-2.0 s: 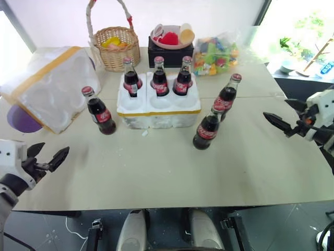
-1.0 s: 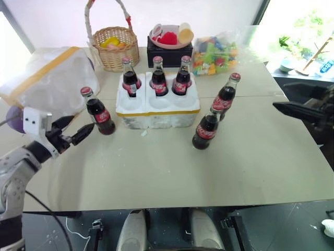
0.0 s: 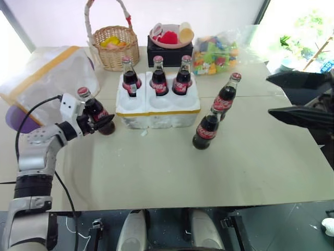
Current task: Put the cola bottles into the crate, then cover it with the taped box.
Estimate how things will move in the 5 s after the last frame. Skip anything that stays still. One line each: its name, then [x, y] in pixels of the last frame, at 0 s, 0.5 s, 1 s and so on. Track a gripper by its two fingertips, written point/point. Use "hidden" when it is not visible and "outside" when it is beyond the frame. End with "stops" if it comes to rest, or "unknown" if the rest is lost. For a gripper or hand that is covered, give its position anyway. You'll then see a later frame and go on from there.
glass cola bottle: [97, 111] [91, 55] [131, 84] [133, 96] [133, 98] [133, 98] [128, 97] stops
glass cola bottle: [208, 128] [208, 128] [208, 128] [208, 128] [208, 128] [208, 128] [193, 69] [162, 83] [158, 94] stops
left gripper: [98, 106]/[114, 115] [103, 54]/[118, 64] [138, 87]/[147, 95] [128, 78]/[140, 93] [139, 105]/[145, 128] [143, 116]/[149, 138] [135, 114]/[142, 137] [132, 112]/[141, 134] [134, 107]/[143, 130] [150, 103]/[158, 127] [158, 101]/[163, 125]
right gripper: [266, 79]/[268, 111] [257, 89]/[251, 117] [255, 92]/[244, 117] [257, 110]/[244, 132] [233, 122]/[218, 137] [213, 123]/[198, 134] [190, 69]/[174, 79] [162, 87]/[150, 94] [174, 81]/[157, 95] [236, 103]/[216, 109] [226, 92]/[212, 97]

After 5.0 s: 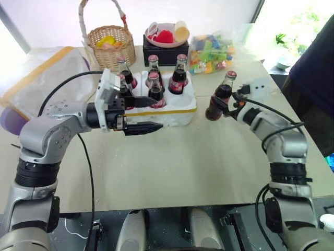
glass cola bottle: [220, 97] [212, 70] [193, 66] [187, 90] [181, 94] [182, 94] [185, 94] stops
white foam box with yellow tape: [45, 89] [45, 89] [45, 89] [45, 89] [45, 89] [45, 89] [48, 87] [52, 87] [54, 86] [72, 37] [105, 8]
left gripper: [158, 101]/[163, 125] [147, 100]/[156, 123] [139, 98]/[149, 120] [138, 97]/[149, 119] [62, 96]/[75, 117] outside [9, 110]/[27, 126] [20, 111]/[33, 123] [30, 112]/[38, 121] [37, 59]/[44, 68] [64, 19]/[68, 28]
right gripper: [226, 92]/[212, 97] [211, 66]/[195, 71] [188, 65]/[172, 73] [186, 88]/[171, 97] [223, 70]/[208, 87] [228, 74]/[220, 102] [230, 76]/[225, 111] [234, 78]/[226, 112] [235, 81]/[225, 114] [232, 83]/[222, 115] [226, 88]/[216, 116]

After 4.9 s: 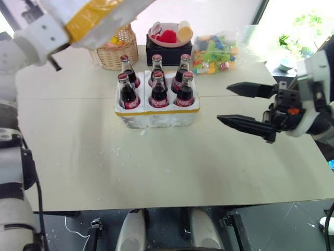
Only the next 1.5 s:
white foam box with yellow tape: [98, 2] [131, 36] [157, 63] [157, 78]
left gripper: [58, 15]/[64, 24] [85, 38]/[88, 46] [105, 54]/[106, 62] [110, 68]/[112, 90]
right gripper: [226, 88]/[217, 117] [224, 86]/[214, 113] [222, 86]/[211, 111] [222, 92]/[212, 116]

